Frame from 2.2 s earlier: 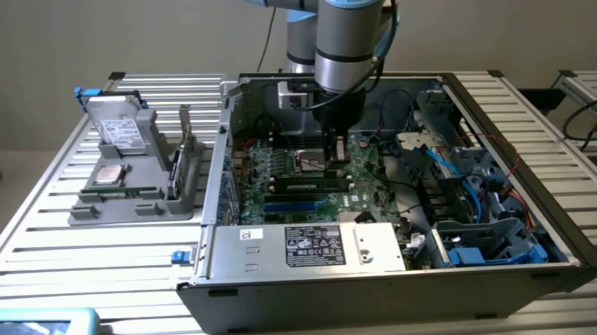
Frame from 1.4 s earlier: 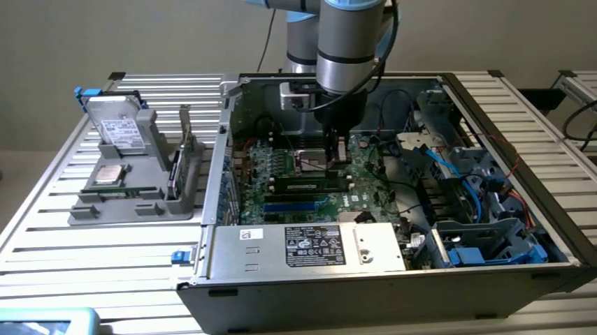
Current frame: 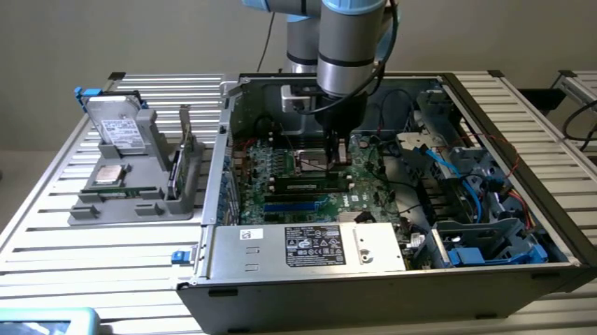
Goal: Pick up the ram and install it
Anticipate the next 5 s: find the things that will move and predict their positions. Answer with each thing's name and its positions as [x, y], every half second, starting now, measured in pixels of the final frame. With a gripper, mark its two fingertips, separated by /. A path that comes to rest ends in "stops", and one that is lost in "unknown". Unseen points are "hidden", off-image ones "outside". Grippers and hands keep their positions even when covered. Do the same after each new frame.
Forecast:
gripper: [331, 179]/[331, 179] [331, 179]/[331, 180] [331, 180]/[331, 180] [331, 180]/[331, 181] [331, 181]/[331, 181] [331, 180]/[331, 180] [327, 176]/[327, 177] [316, 177]/[316, 177] [310, 177]/[310, 177] [306, 179]/[306, 179] [305, 179]/[305, 179]

